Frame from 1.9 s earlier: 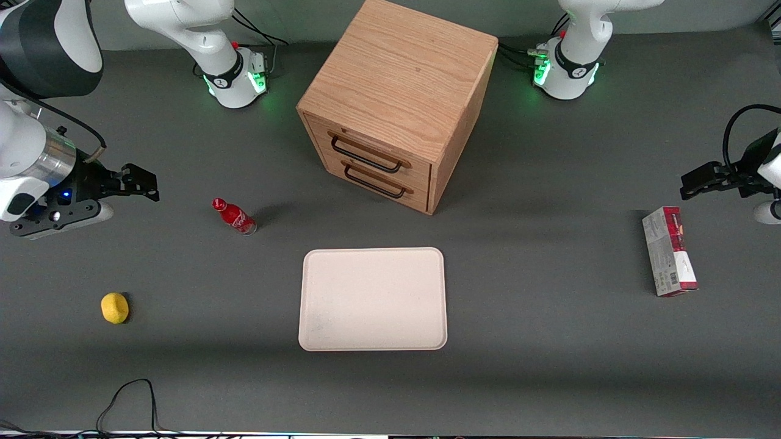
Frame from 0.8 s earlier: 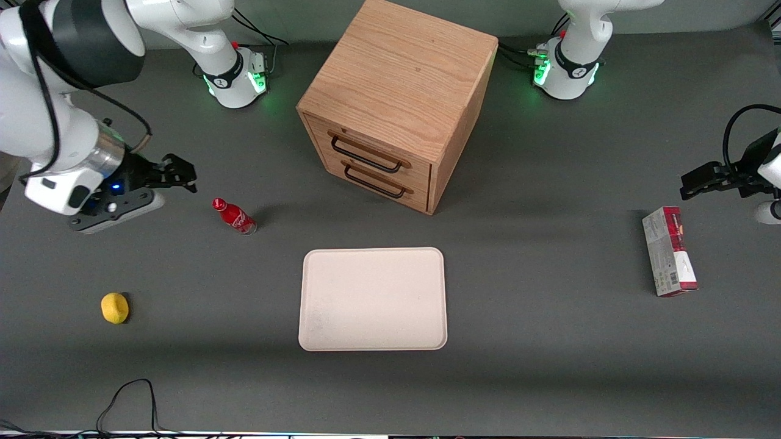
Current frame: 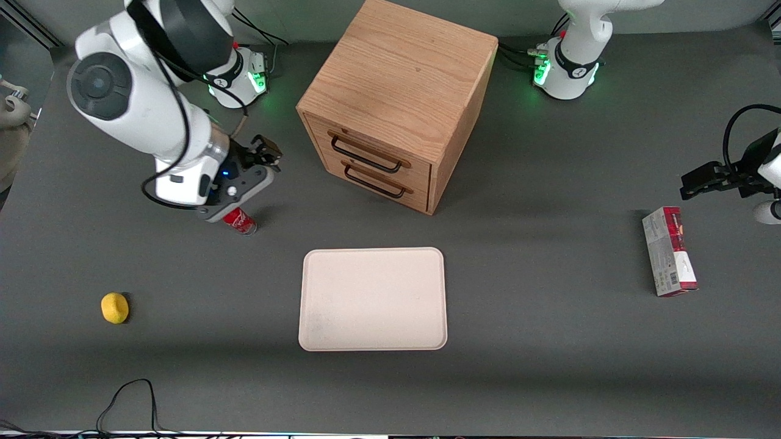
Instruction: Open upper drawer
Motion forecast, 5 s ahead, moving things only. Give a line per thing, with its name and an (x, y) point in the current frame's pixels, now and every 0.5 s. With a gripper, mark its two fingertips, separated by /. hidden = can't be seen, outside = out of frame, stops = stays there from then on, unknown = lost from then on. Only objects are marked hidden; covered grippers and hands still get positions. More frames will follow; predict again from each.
gripper: (240, 196)/(277, 170) (289, 198)/(319, 168) (314, 197)/(339, 165) (333, 190)/(354, 156) (339, 189)/(359, 156) (344, 189)/(363, 156) (347, 190)/(365, 157) stops

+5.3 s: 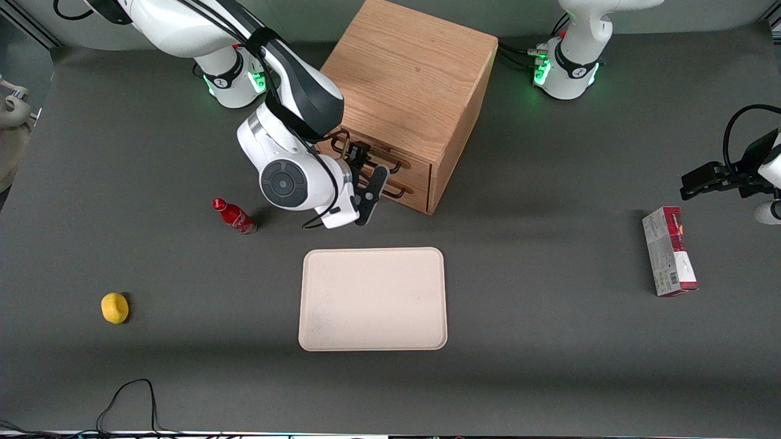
upper wooden drawer with black handle: (390, 111) (390, 111) (389, 114) (384, 124) (377, 136) (371, 149) (365, 159) (361, 167) (357, 175) (354, 180) (353, 181)
gripper: (353, 192)/(367, 158) (355, 192)/(369, 158) (355, 193)/(369, 159) (343, 209)/(358, 175) (338, 222)/(353, 188) (334, 233)/(349, 199) (330, 242)/(346, 209) (324, 251)/(340, 218) (315, 262)/(333, 229) (308, 268)/(326, 235) (299, 274)/(318, 241)

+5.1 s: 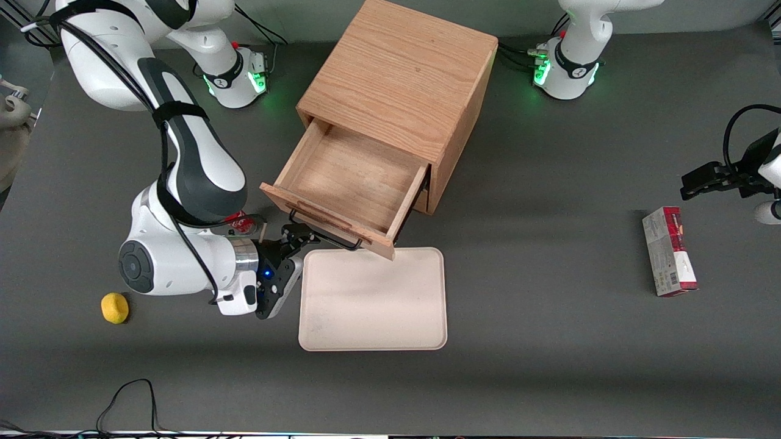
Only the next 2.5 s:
gripper: (299, 274)/(318, 241) (284, 285)/(305, 253) (221, 297)/(252, 271) (167, 264)/(205, 240) (131, 224)/(175, 208) (117, 199)/(162, 188)

